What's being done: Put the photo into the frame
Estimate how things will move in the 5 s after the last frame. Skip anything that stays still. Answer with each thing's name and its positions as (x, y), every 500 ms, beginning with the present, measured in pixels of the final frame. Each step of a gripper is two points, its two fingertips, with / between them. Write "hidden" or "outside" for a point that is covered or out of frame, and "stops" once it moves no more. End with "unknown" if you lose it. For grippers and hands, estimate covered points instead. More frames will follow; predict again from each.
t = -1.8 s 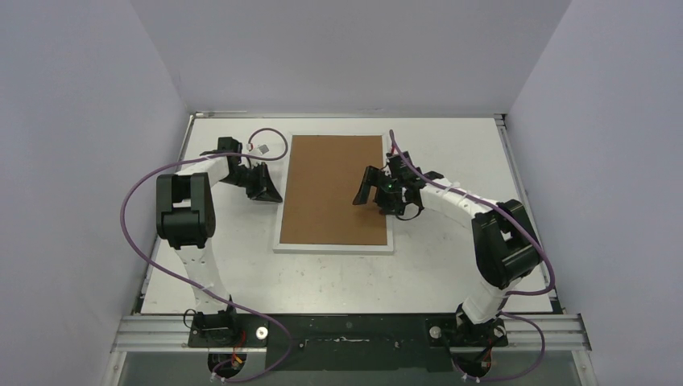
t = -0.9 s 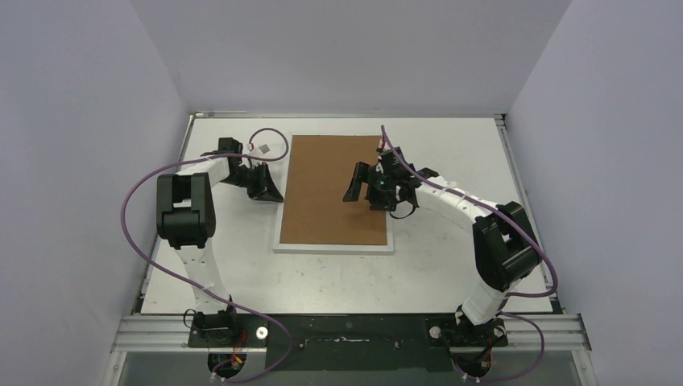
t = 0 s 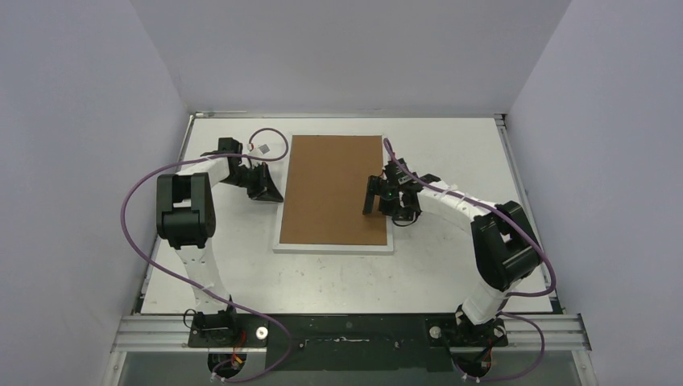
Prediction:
robot's right gripper: (364, 212)/(392, 218) (349, 214)/(375, 214) (333, 236)/(351, 233) (332, 237)/(348, 235) (326, 229)/(354, 227) (358, 221)/(386, 225) (358, 224)/(385, 229) (357, 222)/(384, 229) (357, 218)/(381, 228) (353, 216)/(376, 227) (341, 212)/(363, 223)

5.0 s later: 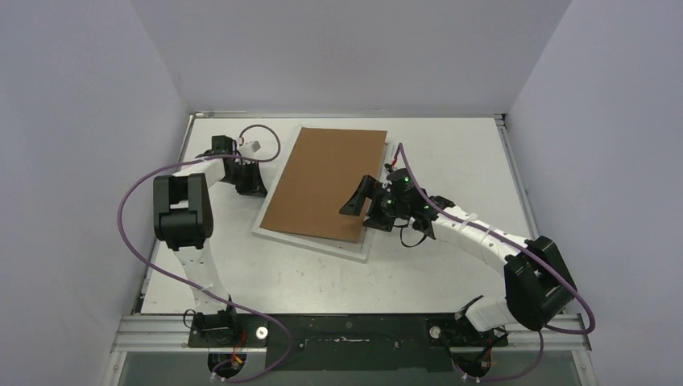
brown backing board: (328, 180) (309, 153) (303, 149) stops
white picture frame: (329, 189) (336, 190) (346, 189) stops
robot's left gripper: (269, 196)/(270, 196) (278, 200)/(278, 200) (270, 200)/(271, 200) (246, 163)/(256, 160) (271, 151)/(280, 152) (278, 151)/(287, 151) (286, 159)/(296, 160) (287, 159)/(297, 160) (287, 159)/(296, 160) (280, 156)/(290, 157) (280, 156)/(290, 157)
robot's right gripper: (339, 211)/(361, 222) (302, 164)/(312, 170) (289, 159)/(298, 167) (287, 154)/(297, 163) (290, 153)/(298, 160) (294, 142)/(301, 152) (293, 141)/(299, 152) (293, 141)/(299, 152) (295, 141)/(302, 152) (311, 142)/(324, 153) (384, 173)/(413, 180)

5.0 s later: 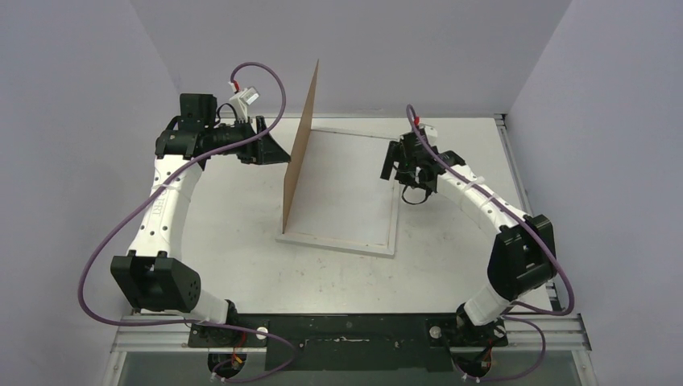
robot's right gripper: (385, 176)/(414, 182) (384, 191)/(411, 194) (385, 186)/(406, 188) (389, 185)/(401, 187) stops

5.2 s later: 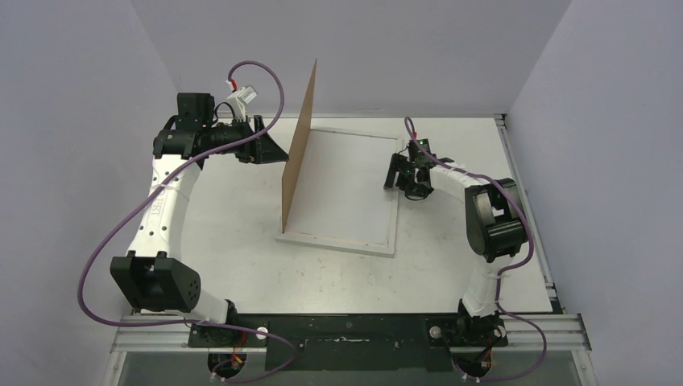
robot's right gripper: (386, 186)/(407, 192) (385, 177)/(407, 183) (395, 145)/(416, 153) (392, 152)/(410, 159) (392, 151)/(407, 157) (395, 151)/(405, 156) (397, 151)/(403, 154) (397, 151)/(403, 154) (399, 137)/(422, 150) (338, 120)/(357, 134) (328, 119)/(336, 138)

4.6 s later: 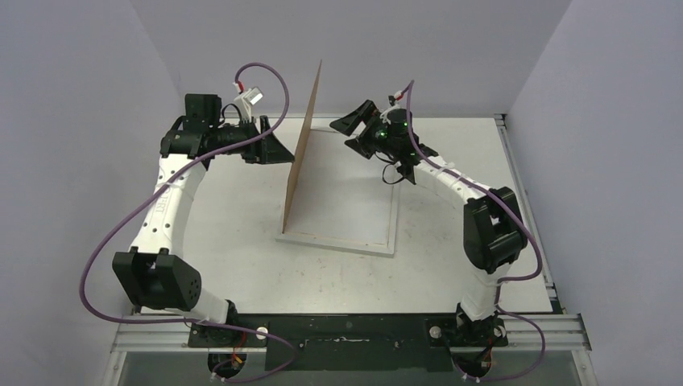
brown backing board: (302, 148) (304, 148) (323, 157) (331, 162) (338, 168) (341, 178) (341, 181) (342, 184) stops
robot's left gripper: (284, 156)/(294, 157) (282, 156)/(296, 155) (280, 150)/(295, 149) (267, 155)/(283, 152) (266, 176)/(282, 173) (271, 184)/(285, 182) (280, 193)/(287, 192) stops
robot's right gripper: (331, 124)/(345, 141) (328, 121)/(335, 141) (339, 120)/(345, 141) (348, 128)/(358, 148) (350, 149)/(373, 160) (358, 169)/(384, 177) (363, 179)/(389, 185) (365, 186)/(392, 190) stops

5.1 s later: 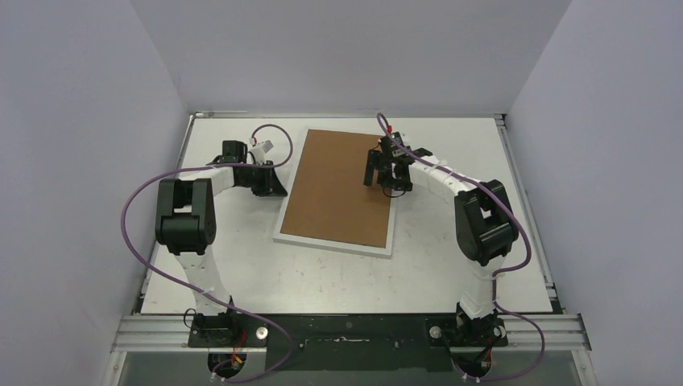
robot's left gripper: (284, 193)/(287, 193) (284, 194)/(286, 194) (284, 194)/(286, 194) (277, 198)/(279, 198) (277, 199)/(279, 199) (274, 189)/(277, 189) (277, 191)/(279, 190) (267, 204)/(275, 205) (260, 233)/(268, 238) (259, 229)/(269, 236) (253, 212)/(264, 217)
robot's right gripper: (368, 185)/(395, 188) (365, 178)/(392, 181) (349, 209)/(367, 208) (349, 209)/(367, 209) (344, 206)/(368, 208) (350, 135)/(375, 139) (343, 142)/(366, 144) (378, 106)/(402, 112) (383, 119)/(403, 127) (381, 133)/(401, 139) (394, 169)/(416, 177)

